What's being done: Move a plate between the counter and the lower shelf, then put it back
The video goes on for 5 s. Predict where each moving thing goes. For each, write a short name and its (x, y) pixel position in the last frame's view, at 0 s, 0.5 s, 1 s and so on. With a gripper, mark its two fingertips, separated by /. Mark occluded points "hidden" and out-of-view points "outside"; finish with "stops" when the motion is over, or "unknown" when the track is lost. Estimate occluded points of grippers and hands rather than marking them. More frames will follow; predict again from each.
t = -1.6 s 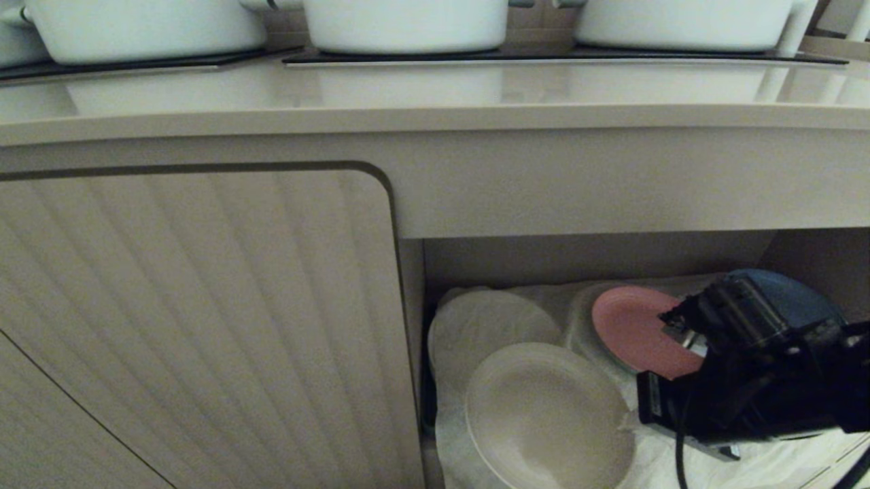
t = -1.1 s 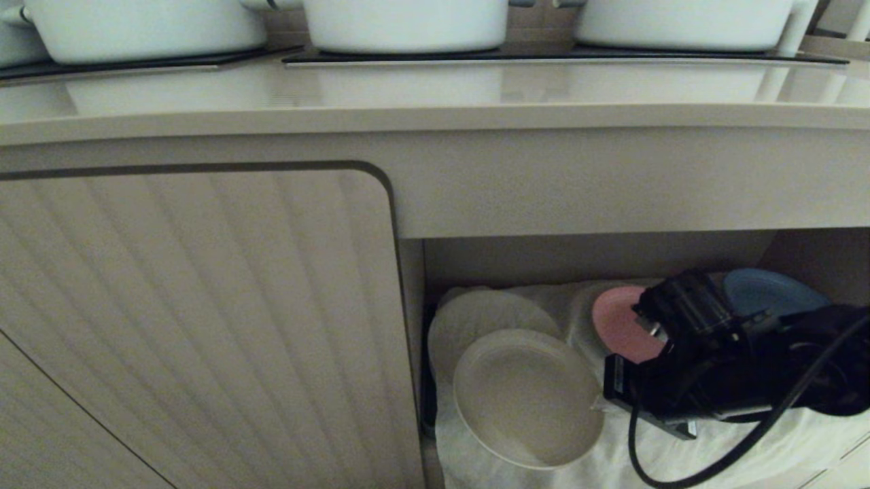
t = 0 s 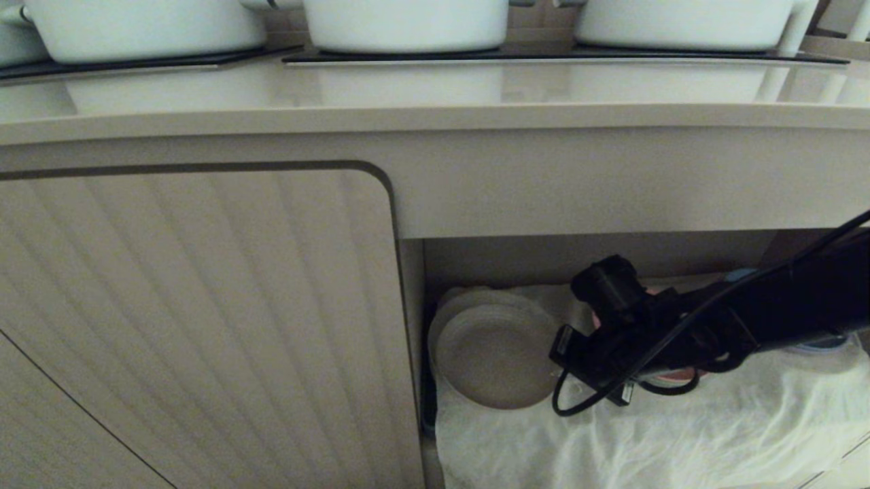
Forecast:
robot's right gripper: (558, 377)/(562, 379) (554, 380)/(557, 382) (551, 371)/(554, 373) (551, 372)/(554, 374) (553, 371)/(556, 373) (554, 365)/(556, 367) (554, 367)/(557, 369) (550, 365)/(562, 373) (537, 355)/(575, 381) (538, 362)/(589, 393) (543, 372)/(601, 400)

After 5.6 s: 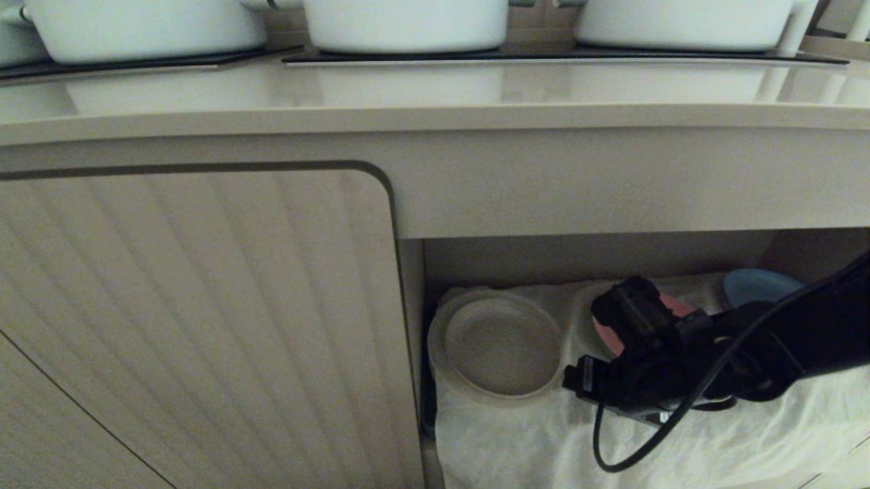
robot's right gripper: (556, 393)/(621, 416) (585, 415)/(623, 427) (625, 457)/(628, 457) outside (677, 487)/(680, 488) (719, 417)/(722, 417) (805, 442)/(808, 442) outside outside outside outside

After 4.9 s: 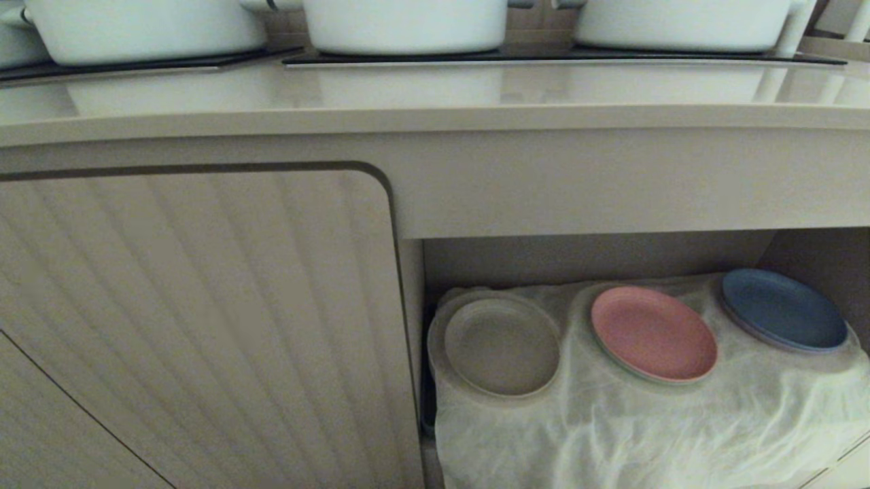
robot's right gripper: outside outside outside outside outside outside (798, 468)/(800, 466) (749, 463)/(750, 461) outside (643, 460)/(645, 458) (601, 419)/(603, 418)

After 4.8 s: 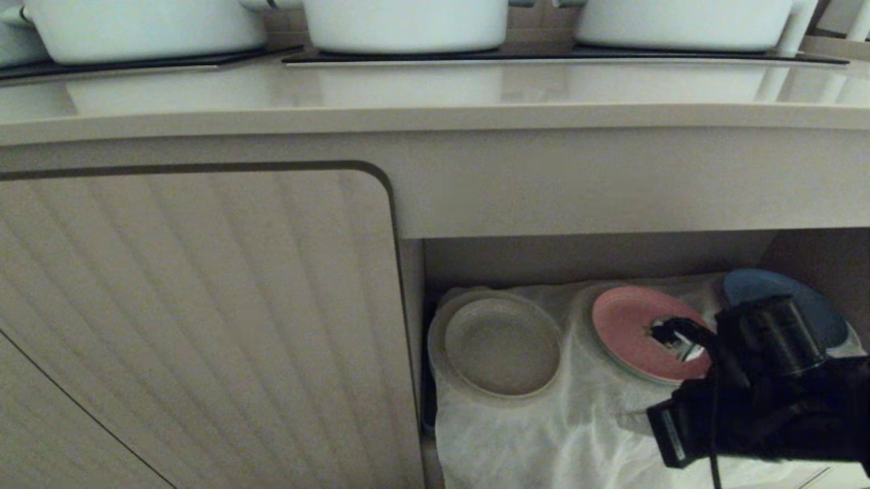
robot's right gripper: (620, 426)/(622, 426) (592, 427)/(594, 427) (577, 410)/(579, 410) (568, 394)/(570, 394) (557, 375)/(559, 376) (554, 378)/(564, 381) (538, 368)/(576, 382) (531, 362)/(579, 380) (519, 355)/(570, 376) (507, 358)/(560, 377) (508, 359)/(561, 378)

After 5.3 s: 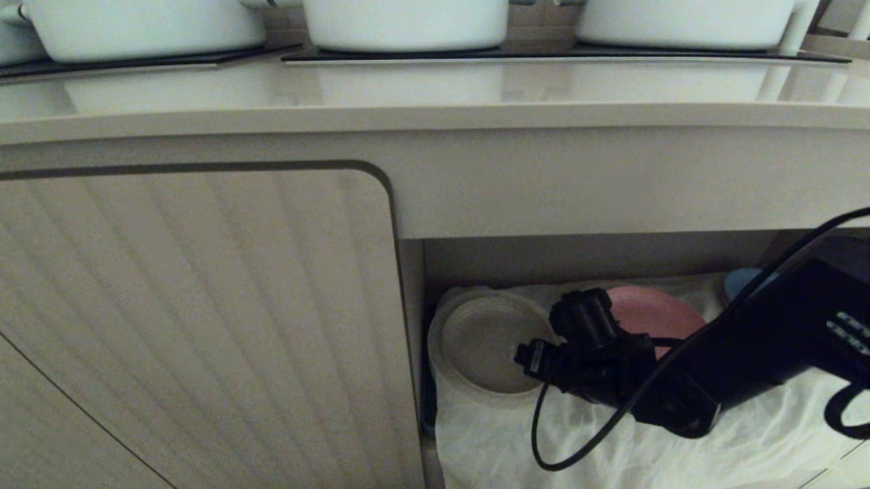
beige plate: (499, 345) (496, 345) (495, 344) (483, 341) (477, 338) (481, 356) (486, 373) (499, 387) (516, 400) (541, 419) (574, 443)
robot's right gripper: (509, 357)/(563, 376) (504, 348)/(557, 368) (505, 349)/(554, 368) (522, 357)/(538, 363) (530, 361)/(532, 362) (533, 366)/(535, 367) (547, 380)/(549, 380) (563, 391)/(565, 391) (585, 402)/(587, 402) (615, 420)/(617, 421) (653, 449)/(656, 449)

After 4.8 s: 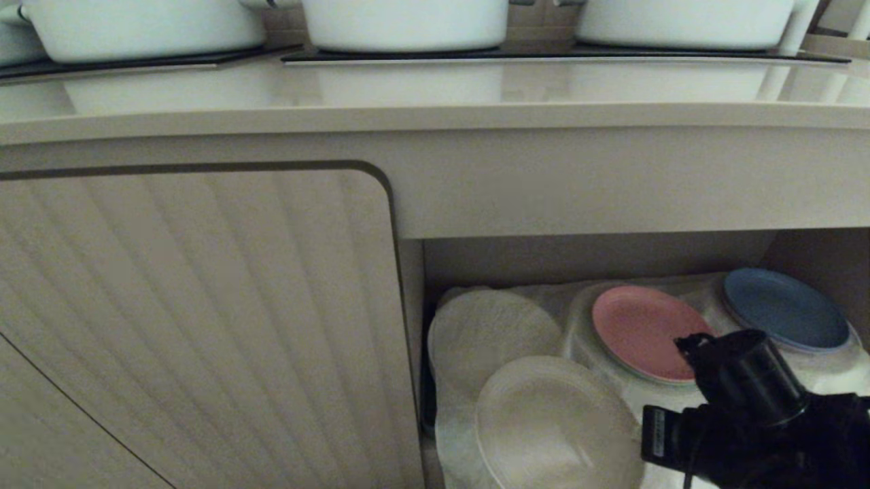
beige plate: (560, 435) (595, 456) (627, 466) (660, 483) (677, 488) stops
robot's right gripper: (638, 438)/(640, 439) (679, 458)/(682, 459) (718, 479)/(720, 480) outside outside outside outside stops

